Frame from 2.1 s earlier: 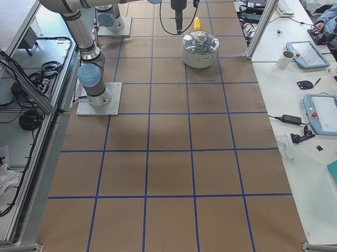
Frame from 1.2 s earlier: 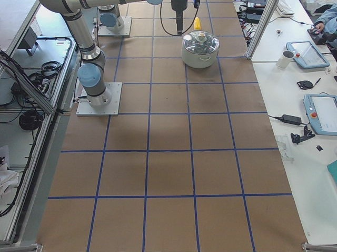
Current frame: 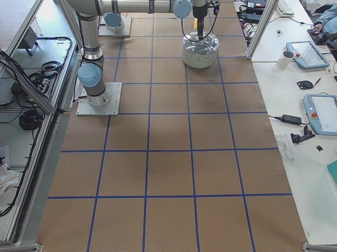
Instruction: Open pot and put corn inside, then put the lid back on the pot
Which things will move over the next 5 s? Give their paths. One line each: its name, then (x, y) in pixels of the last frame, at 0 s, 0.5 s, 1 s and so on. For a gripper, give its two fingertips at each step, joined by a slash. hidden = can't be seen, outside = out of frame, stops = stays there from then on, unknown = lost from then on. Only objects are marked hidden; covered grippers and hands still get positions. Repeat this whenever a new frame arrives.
glass pot lid: (201, 41) (201, 41) (201, 41) (201, 41) (201, 41) (201, 41) (201, 39) (192, 36) (184, 34) (181, 33) (181, 34)
yellow corn cob: (197, 24) (197, 24) (197, 24) (197, 24) (197, 24) (197, 24) hidden hidden (207, 7) (207, 14) (206, 25)
robot's left gripper: (199, 1)/(190, 5) (199, 10)/(189, 12) (200, 16)/(191, 18) (200, 19)/(191, 20) (201, 22)/(191, 23) (201, 23)/(192, 24) (200, 24)/(194, 25) (200, 18)/(195, 19) (202, 6)/(199, 7) (206, 10)/(203, 13) (205, 24)/(201, 26)
robot's right gripper: (201, 30)/(201, 40) (206, 31)/(205, 40) (204, 32)/(204, 41) (204, 34)/(204, 42) (204, 36)/(204, 43) (204, 37)/(204, 42) (206, 32)/(206, 37) (200, 24)/(201, 28) (187, 24)/(188, 30) (185, 26)/(185, 31) (185, 26)/(185, 31)

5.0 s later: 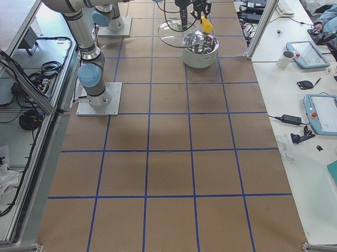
glass pot lid: (181, 34) (180, 34) (180, 34) (180, 33) (182, 33) (192, 35) (195, 37) (198, 39) (200, 40) stops
yellow corn cob: (206, 25) (204, 34) (202, 42) (201, 49) stops
robot's left gripper: (205, 24)/(201, 26) (203, 38)/(199, 40) (202, 41)/(198, 43) (206, 34)/(196, 39) (200, 24)/(190, 29) (197, 1)/(191, 7) outside/(187, 0) outside outside outside outside
robot's right gripper: (185, 26)/(185, 31) (184, 26)/(185, 31) (184, 26)/(185, 31) (184, 26)/(185, 31) (186, 26)/(186, 31) (197, 28)/(197, 33) (201, 29)/(201, 34) (203, 34)/(202, 39) (203, 36)/(203, 40) stops

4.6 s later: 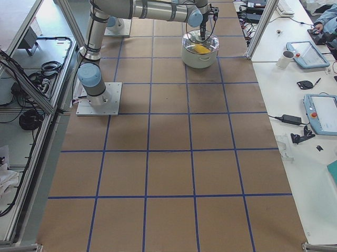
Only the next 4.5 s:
robot's right gripper: (204, 37)/(204, 41) (205, 37)/(204, 41) (204, 37)/(204, 42) (204, 37)/(204, 42) (204, 37)/(204, 42) (201, 27)/(201, 36) (185, 23)/(184, 32) (179, 22)/(179, 32) stops

